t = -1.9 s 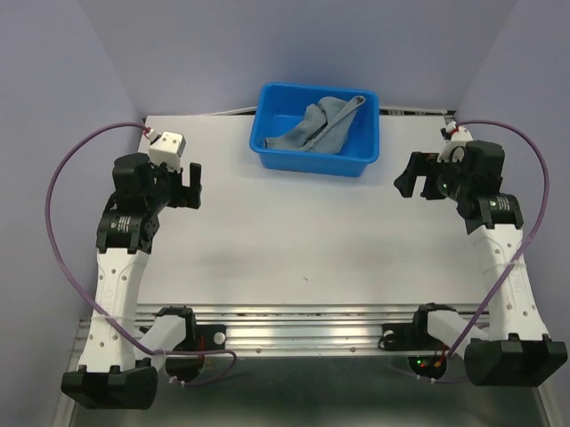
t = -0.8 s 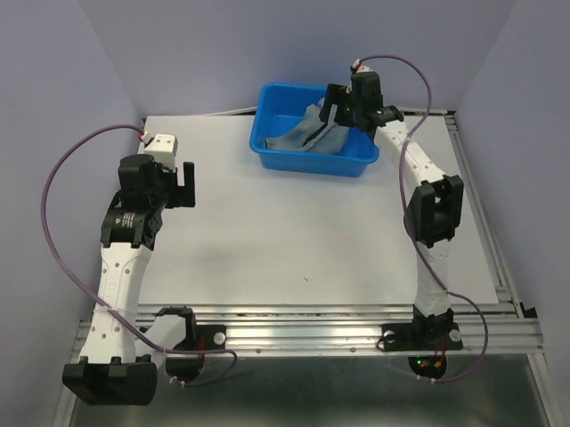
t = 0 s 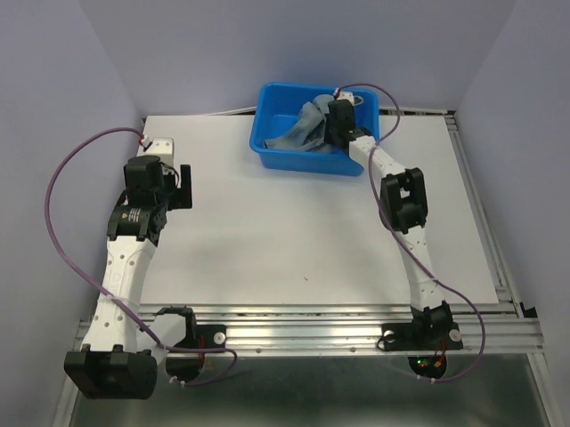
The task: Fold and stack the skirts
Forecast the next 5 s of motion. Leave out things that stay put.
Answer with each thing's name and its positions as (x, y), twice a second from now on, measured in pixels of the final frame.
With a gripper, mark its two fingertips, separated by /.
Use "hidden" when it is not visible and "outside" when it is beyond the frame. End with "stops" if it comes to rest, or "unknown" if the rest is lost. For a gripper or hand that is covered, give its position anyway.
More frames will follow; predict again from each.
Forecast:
denim skirt: (318, 126) (313, 124) (309, 121) (305, 176) (304, 222) (304, 253) (304, 253) (304, 253) (305, 238) (303, 225) (308, 242)
robot's left gripper: (148, 192)/(182, 192) (161, 184)/(194, 186) (160, 166)/(192, 170) (180, 187)/(207, 198) (206, 204)/(225, 222) (226, 185)/(244, 198) (242, 204)/(257, 222) (257, 201)/(271, 216) (280, 209)/(280, 209) (259, 186)/(259, 186) (266, 228)/(273, 240)
robot's right gripper: (332, 133)/(332, 133) (326, 54)/(327, 54) (341, 59)/(342, 58) (314, 209)/(315, 208) (315, 232)/(324, 225) (320, 181)/(340, 175) (320, 161)/(340, 158) (291, 202)/(304, 200) (302, 188)/(302, 188) (331, 167)/(331, 167) (353, 208)/(353, 208)

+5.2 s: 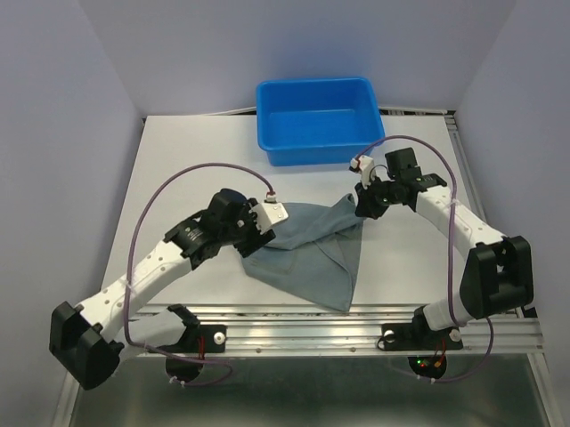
denim skirt: (310, 250) (308, 249) (309, 250) (309, 250) (309, 250) (309, 250) (306, 233) (299, 198) (292, 162) (295, 171) (299, 214)
robot's left gripper: (252, 224)/(262, 242) (242, 235)/(246, 255) (244, 221)/(247, 241) (241, 212)/(248, 239) (242, 217)/(245, 239) (241, 225)/(241, 243) (242, 229)/(242, 229) (223, 146)/(223, 146) (216, 120)/(216, 120) (211, 131)/(211, 131) (199, 203)/(199, 203)
robot's right gripper: (356, 212)/(356, 212) (359, 222)/(359, 220) (364, 236)/(379, 214) (347, 219)/(353, 199) (354, 221)/(355, 219) (356, 216)/(357, 214) (360, 213)/(360, 210) (374, 161)/(376, 159) (385, 102)/(387, 100) (402, 101)/(405, 98) (414, 162)/(416, 159)

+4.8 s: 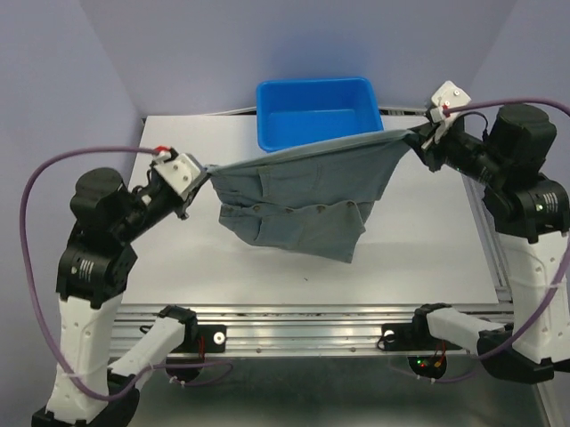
denim skirt: (302, 195) (295, 235) (294, 233) (301, 195) (308, 213) (299, 241) (306, 244) (311, 243) (312, 243) (303, 245) (301, 246)
robot's left gripper: (208, 171)/(208, 171) (199, 196)/(199, 196) (238, 175)/(238, 175) (219, 150)/(219, 150) (194, 195)/(194, 195) (228, 187)/(228, 187) (227, 159)/(241, 170) (232, 206)/(239, 210) (245, 231)/(248, 232) (246, 194)/(250, 195) (236, 208)/(242, 210)
robot's right gripper: (408, 130)/(411, 127) (407, 160)/(410, 157) (375, 182)/(377, 181) (388, 132)/(391, 130) (417, 175)/(420, 172) (384, 188)/(386, 187) (388, 203)/(390, 201) (390, 216)/(402, 206) (379, 220)/(382, 217) (352, 271)/(353, 265) (335, 241)/(338, 235)

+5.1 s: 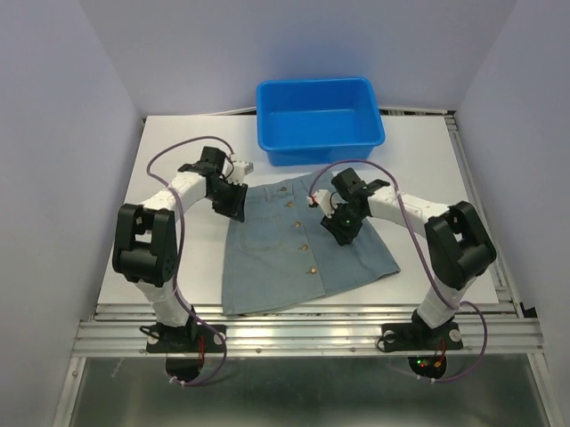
denim skirt: (301, 246) (304, 243) (308, 239) (310, 236) (309, 233) (308, 238) (308, 243) (310, 247) (310, 257) stops
robot's left gripper: (239, 218)/(244, 220) (250, 235)/(253, 237) (276, 261)/(278, 263) (255, 209)/(258, 212) (245, 236)/(246, 238) (271, 277)/(271, 279) (272, 247)/(273, 249) (251, 248)/(251, 250) (259, 286)/(259, 288) (243, 182)/(251, 198) (234, 190)/(243, 201)
robot's right gripper: (339, 244)/(342, 237) (347, 241)/(351, 234) (344, 206)/(349, 200) (348, 213)/(355, 207) (351, 228)/(358, 222) (347, 216)/(352, 209) (353, 232)/(358, 225) (346, 219)/(351, 212) (347, 239)/(351, 231) (340, 205)/(351, 186) (352, 191)/(359, 178)

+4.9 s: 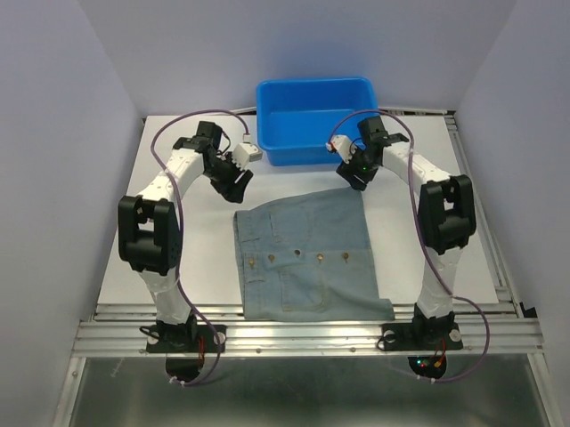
denim skirt: (310, 260) (310, 260) (310, 260) (312, 253) (307, 231) (306, 234) (307, 248) (309, 252) (313, 234) (305, 221) (306, 231)
robot's left gripper: (234, 190)/(243, 201) (233, 187)/(242, 198) (237, 205)/(245, 214) (241, 212)/(241, 212) (235, 179)/(235, 179) (229, 209)/(229, 209) (235, 242)/(235, 242) (238, 260)/(238, 260) (245, 243)/(245, 243) (236, 203)/(236, 203) (233, 244)/(233, 244)
robot's right gripper: (353, 188)/(361, 174) (351, 195)/(355, 185) (352, 193)/(355, 187) (355, 184)/(355, 184) (363, 146)/(363, 146) (373, 182)/(373, 182) (377, 222)/(377, 222) (376, 249)/(376, 249) (370, 227)/(370, 227) (374, 193)/(374, 193) (373, 245)/(373, 245)

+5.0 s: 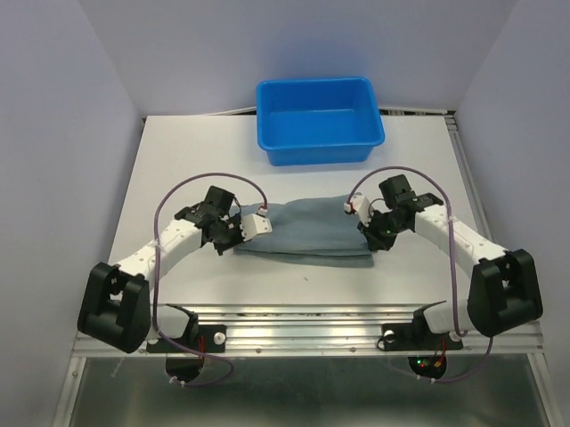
denim skirt: (306, 231) (306, 231) (306, 231) (300, 235) (297, 240) (297, 240) (297, 240) (290, 242) (287, 242) (289, 244) (292, 248)
robot's left gripper: (233, 244)/(233, 244) (228, 241)/(233, 255) (240, 216)/(245, 228) (245, 222)/(251, 229) (244, 194)/(254, 205) (244, 171)/(260, 178) (243, 182)/(252, 183) (239, 181)/(239, 181) (225, 168)/(232, 168) (247, 182)/(249, 181) (248, 180)/(253, 180)
robot's right gripper: (373, 245)/(373, 245) (369, 261)/(377, 245) (353, 232)/(359, 222) (346, 272)/(351, 261) (322, 241)/(328, 226) (346, 229)/(359, 217) (346, 237)/(354, 229) (345, 243)/(348, 240) (349, 234)/(359, 227) (338, 239)/(341, 237) (343, 264)/(346, 261)

